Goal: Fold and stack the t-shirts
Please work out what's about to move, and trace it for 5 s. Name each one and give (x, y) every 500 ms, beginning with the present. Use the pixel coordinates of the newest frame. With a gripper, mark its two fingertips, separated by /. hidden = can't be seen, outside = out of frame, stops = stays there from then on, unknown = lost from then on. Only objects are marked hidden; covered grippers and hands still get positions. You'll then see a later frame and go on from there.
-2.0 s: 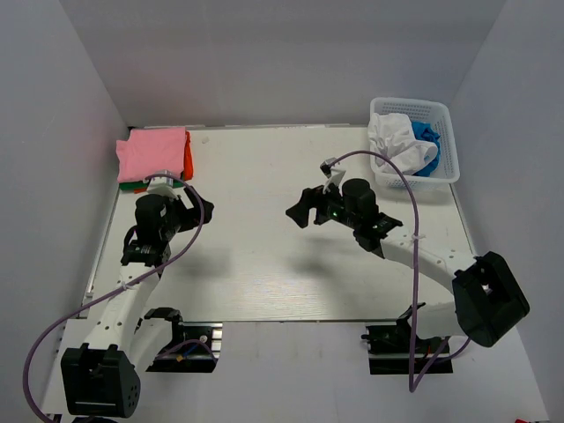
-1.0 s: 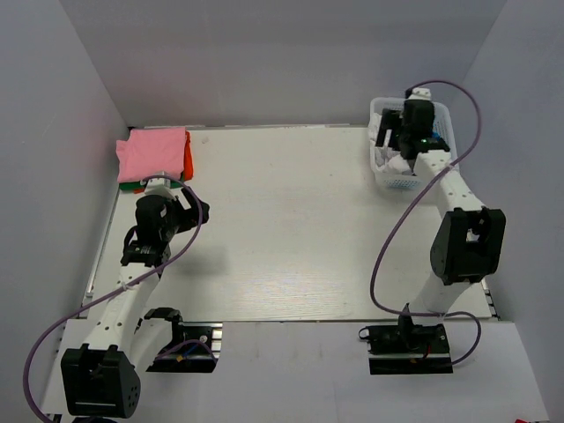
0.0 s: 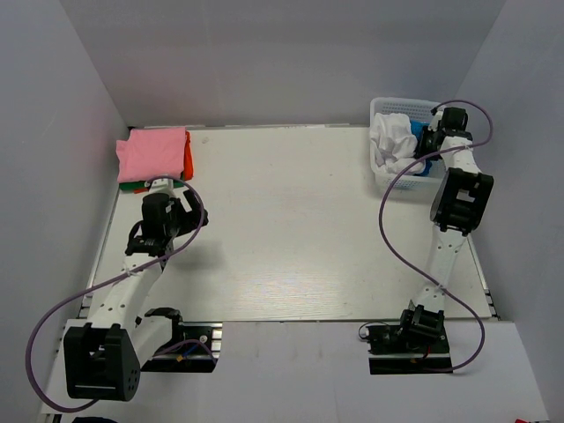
blue t-shirt: (420, 148) (409, 101) (396, 46) (369, 34) (285, 189) (285, 203) (284, 203) (284, 205) (285, 214) stops
white t-shirt: (396, 145) (389, 126) (381, 105) (358, 121) (292, 240) (282, 255) (278, 255) (266, 255) (288, 178) (388, 91) (402, 137)
robot's left gripper: (179, 220)/(205, 212) (178, 219)/(204, 210) (178, 216)/(204, 207) (179, 215)/(204, 207) (180, 214)/(206, 206) (183, 217)/(208, 208) (183, 218)/(208, 210) (182, 219)/(207, 210) (182, 219)/(207, 210) (183, 220)/(208, 211) (192, 225)/(216, 219)
robot's right gripper: (413, 156)/(420, 157) (427, 126)/(429, 126) (455, 40)/(458, 40) (395, 50)/(397, 48) (296, 197)/(309, 194) (277, 215)/(296, 204) (269, 281)/(285, 262) (270, 261)/(270, 261) (302, 163)/(302, 163) (395, 59)/(395, 59) (424, 120)/(426, 121)

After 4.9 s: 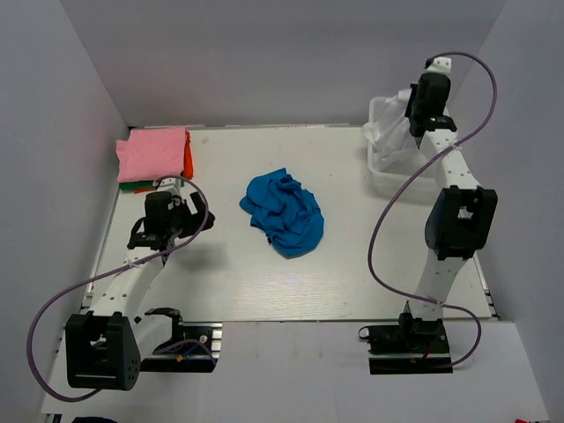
blue t-shirt: (285, 212) (285, 212) (285, 212) (286, 212) (275, 219) (268, 226) (256, 218) (268, 168) (276, 177) (267, 216) (261, 234)
white t-shirt: (399, 132) (409, 148) stops
robot's left gripper: (189, 224)/(213, 217) (215, 220)/(237, 217) (247, 227)/(264, 227) (260, 221)/(260, 221) (248, 220)/(248, 220) (242, 222)/(242, 222) (233, 219)/(233, 219) (202, 150)/(202, 150) (173, 151)/(173, 151) (211, 171)/(221, 168) (196, 204)/(224, 194)
robot's right gripper: (420, 104)/(420, 104) (404, 122)/(431, 128) (327, 150)/(352, 149) (307, 197)/(331, 194) (309, 218)/(330, 216) (267, 201)/(287, 191) (274, 189)/(274, 189) (371, 113)/(371, 113) (427, 106)/(427, 106) (365, 150)/(366, 150) (334, 189)/(362, 187)

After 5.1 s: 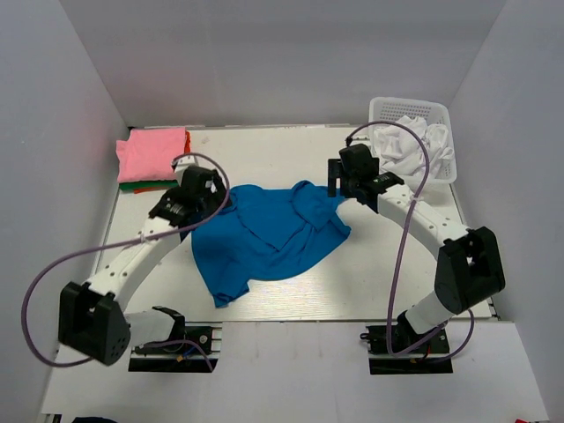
blue t-shirt: (261, 234) (265, 233) (268, 227) (270, 224) (271, 225) (273, 226) (275, 226) (282, 219) (263, 194) (260, 196) (265, 199)
robot's left gripper: (198, 210)/(225, 199) (208, 274)/(232, 261) (214, 236)/(238, 226) (199, 238)/(224, 225) (197, 280)/(211, 268) (211, 274)/(219, 269) (225, 272)/(227, 271) (221, 239)/(221, 239) (162, 160)/(162, 160) (149, 150)/(149, 150) (126, 133)/(126, 133)
robot's right gripper: (335, 188)/(362, 187) (334, 223)/(360, 222) (340, 237)/(354, 236) (349, 227)/(349, 227) (360, 222)/(360, 222) (362, 227)/(362, 227) (362, 226)/(362, 226) (363, 213)/(363, 213) (391, 135)/(391, 135) (377, 154)/(377, 154) (404, 117)/(404, 117)

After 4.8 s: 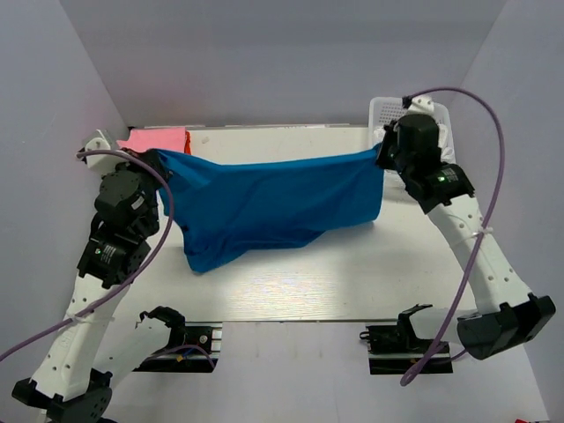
blue t-shirt: (263, 204) (269, 194) (280, 195) (290, 236) (282, 256) (282, 251) (283, 246) (286, 232) (286, 232) (284, 229) (280, 222)
robot's left gripper: (151, 149)/(151, 149) (88, 126)/(88, 126) (44, 120)/(44, 120) (185, 114)/(185, 114) (200, 171)/(225, 164) (198, 208)/(224, 199) (210, 223)/(235, 214) (223, 198)/(247, 191) (213, 188)/(239, 181) (214, 181)/(238, 174) (210, 163)/(233, 156)
robot's right gripper: (380, 148)/(380, 148) (442, 105)/(442, 105) (515, 117)/(515, 117) (378, 137)/(378, 137) (338, 171)/(364, 173) (324, 194)/(350, 195) (317, 213)/(342, 215) (332, 204)/(356, 209) (338, 197)/(363, 201) (336, 195)/(361, 199) (331, 190)/(355, 194)

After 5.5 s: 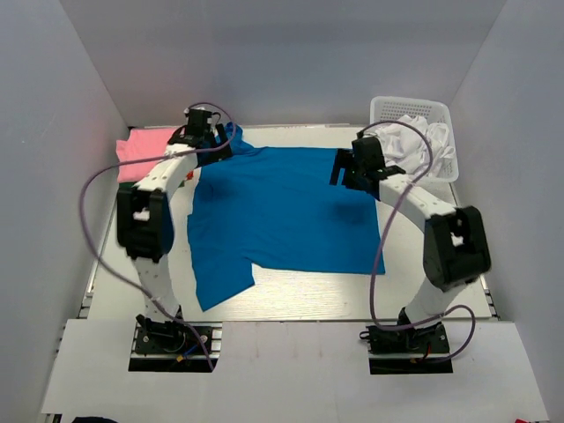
blue t-shirt: (278, 212) (278, 212) (278, 212) (278, 212) (278, 211) (279, 209) (282, 198) (282, 191) stops
robot's left gripper: (203, 165)/(228, 157) (198, 274)/(222, 258) (200, 309)/(216, 294) (209, 303)/(209, 303) (211, 288)/(211, 288) (215, 263)/(215, 263) (222, 214)/(222, 214) (223, 164)/(223, 164) (202, 182)/(227, 171) (185, 249)/(207, 236) (188, 230)/(197, 225)
robot's right gripper: (333, 179)/(358, 184) (341, 190)/(365, 199) (350, 192)/(373, 203) (360, 208)/(384, 220) (363, 261)/(386, 272) (373, 263)/(373, 263) (370, 230)/(370, 230) (368, 202)/(372, 204) (347, 201)/(372, 209) (340, 214)/(364, 222) (339, 214)/(363, 220)

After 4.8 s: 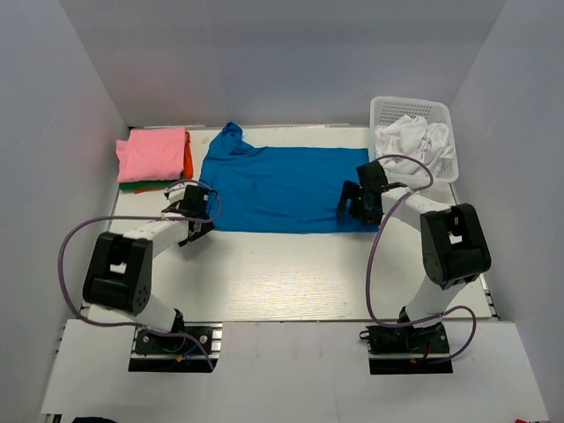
blue t-shirt: (283, 189) (282, 187) (279, 194) (280, 196) (280, 196) (278, 215) (280, 226) stops
robot's left gripper: (185, 238)/(203, 229) (182, 222)/(182, 222) (169, 229)/(171, 227) (166, 249)/(187, 231) (202, 227)/(225, 212) (199, 253)/(221, 237) (190, 225)/(213, 208) (197, 168)/(213, 162) (212, 172)/(212, 172) (207, 165)/(207, 165) (205, 178)/(205, 178)
robot's right gripper: (339, 215)/(363, 222) (342, 211)/(365, 219) (347, 209)/(368, 218) (351, 210)/(374, 219) (347, 205)/(371, 212) (353, 227)/(377, 236) (356, 212)/(381, 220) (348, 182)/(373, 188) (341, 168)/(365, 173) (336, 165)/(358, 170) (344, 169)/(345, 169)

